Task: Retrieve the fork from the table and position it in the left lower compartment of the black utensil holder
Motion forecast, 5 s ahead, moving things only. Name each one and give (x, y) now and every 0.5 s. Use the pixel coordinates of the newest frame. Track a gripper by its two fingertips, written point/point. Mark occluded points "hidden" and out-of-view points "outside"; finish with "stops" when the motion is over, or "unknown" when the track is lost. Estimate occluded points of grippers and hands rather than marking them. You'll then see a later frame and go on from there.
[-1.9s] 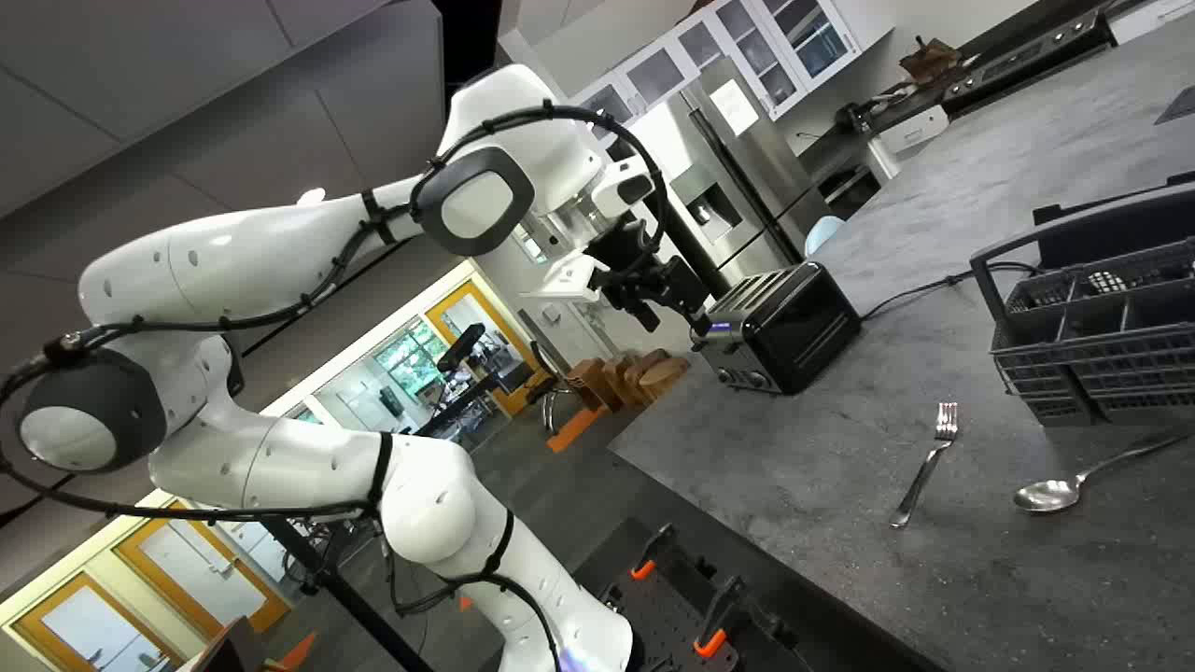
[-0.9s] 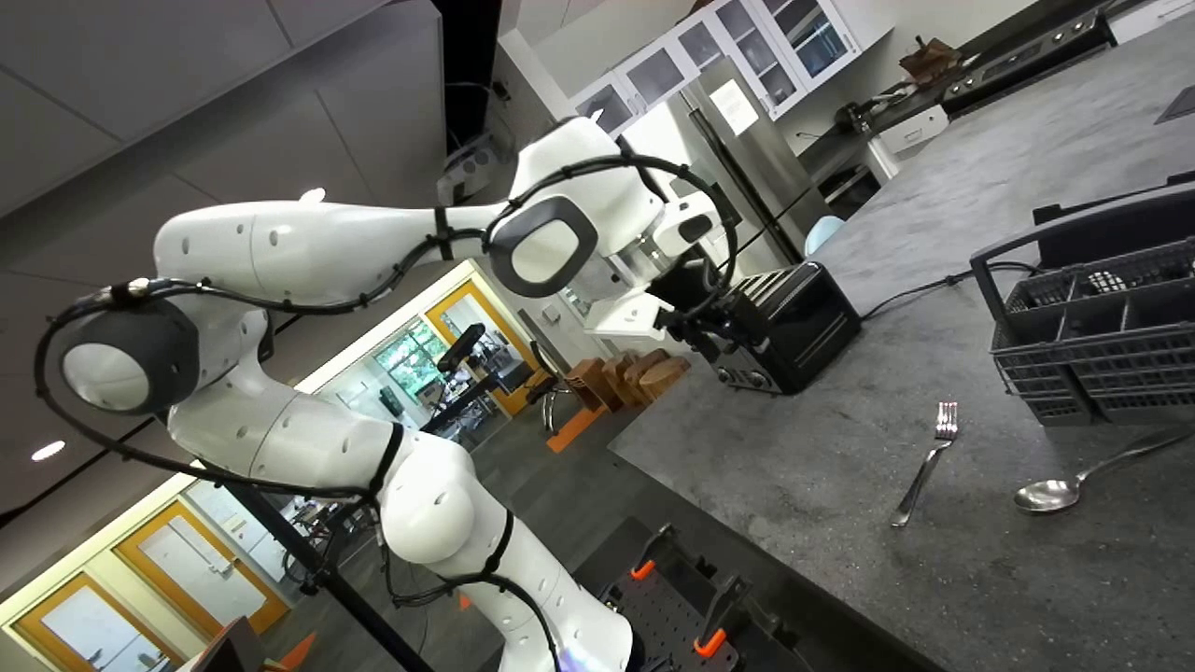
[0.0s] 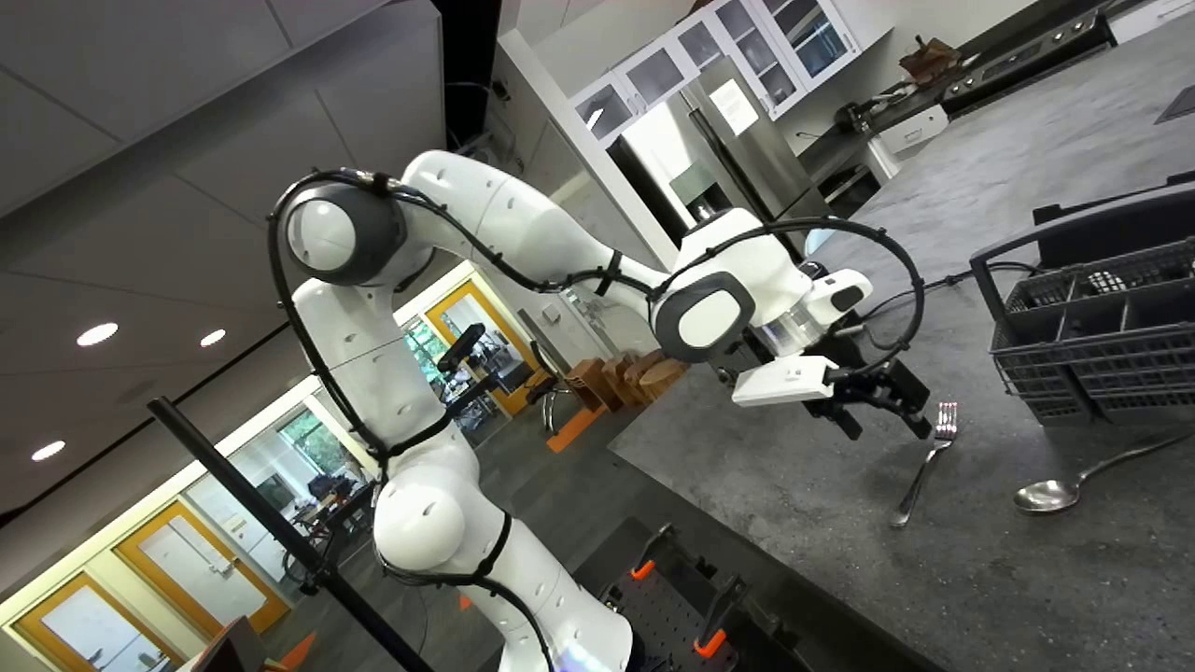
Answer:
silver fork: (926, 465) (926, 465) (926, 465) (926, 465) (926, 465) (926, 464) (927, 457) (926, 447) (887, 398) (852, 353) (853, 354)
gripper: (928, 433)/(863, 437) (938, 438)/(872, 441) (939, 438)/(875, 438) (955, 452)/(890, 447) (960, 461)/(895, 454) (960, 467)/(911, 461) (943, 467)/(933, 466) (939, 447)/(935, 446) (903, 385)/(898, 385) (863, 353)/(859, 354) (862, 355)/(858, 356)

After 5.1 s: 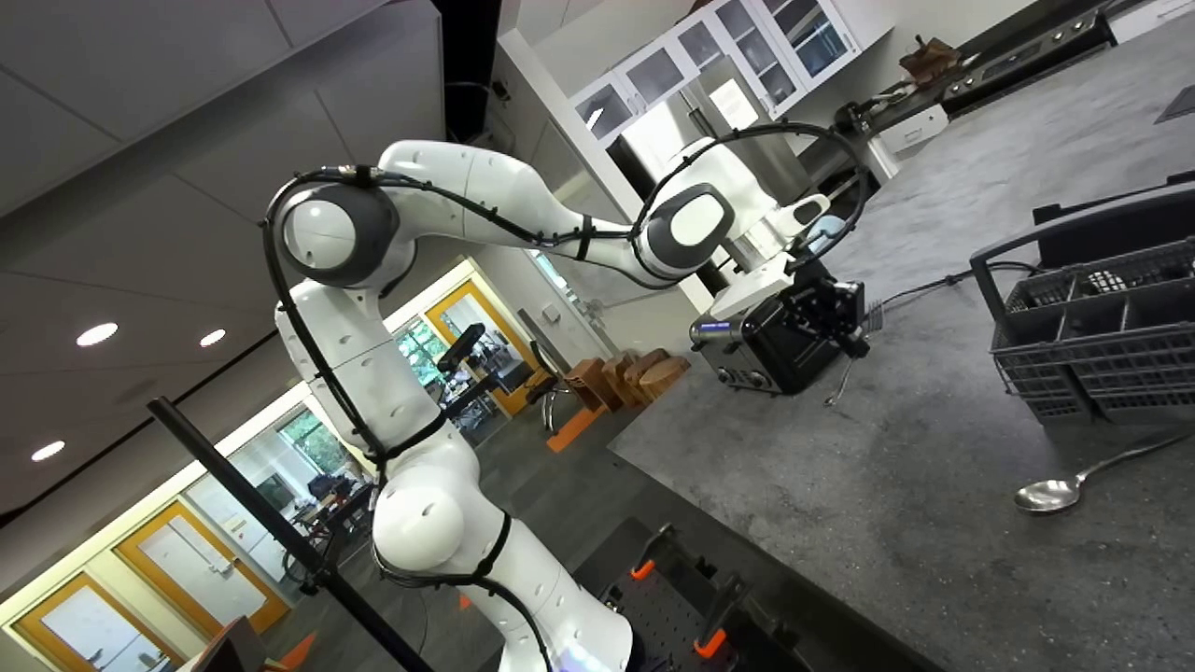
silver fork: (853, 355) (862, 344) (871, 303) (864, 275) (861, 267) (864, 264) (867, 260) (894, 259) (929, 257) (964, 256) (978, 269)
gripper: (866, 353)/(862, 355) (875, 342)/(871, 344) (877, 302)/(875, 304) (870, 268)/(869, 268) (853, 295)/(854, 294) (854, 293)/(856, 292) (861, 264)/(862, 262) (914, 251)/(915, 249) (950, 233)/(950, 231) (977, 252)/(976, 250) (987, 272)/(987, 270)

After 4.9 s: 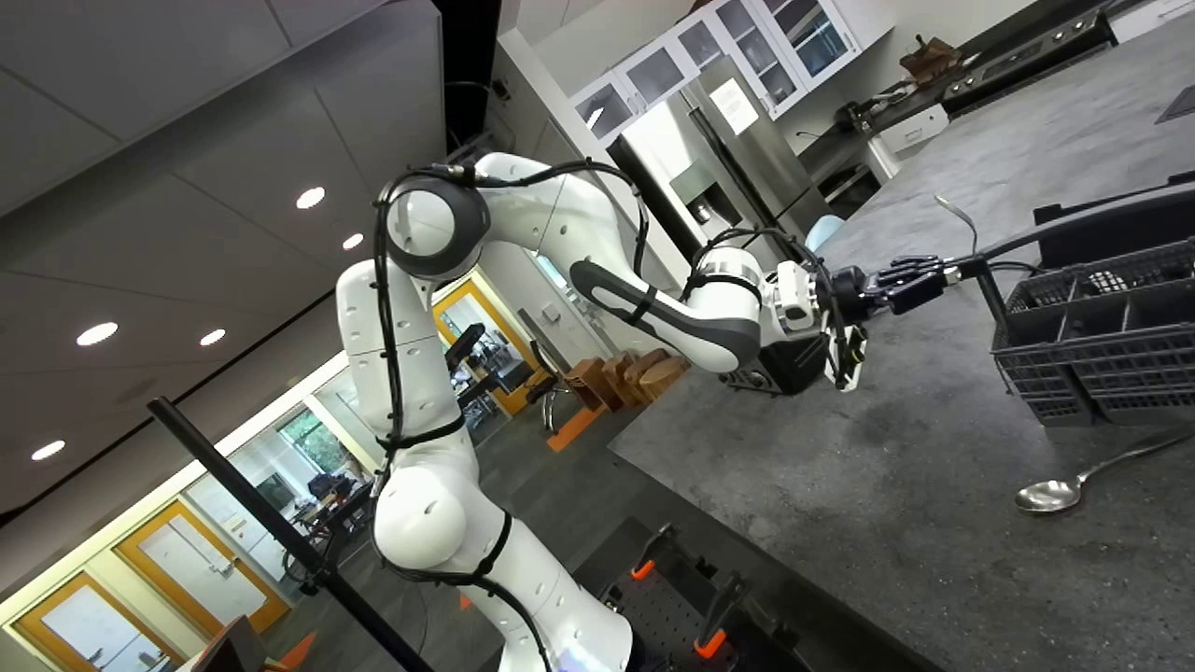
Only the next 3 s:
silver fork: (977, 267) (983, 275) (981, 268) (986, 293) (1030, 329) (1051, 343) (1051, 343)
gripper: (986, 266)/(985, 264) (990, 275)/(990, 273) (988, 262)/(987, 260) (988, 285)/(987, 282) (995, 333)/(991, 321) (958, 308)/(951, 274) (918, 300)/(929, 251)

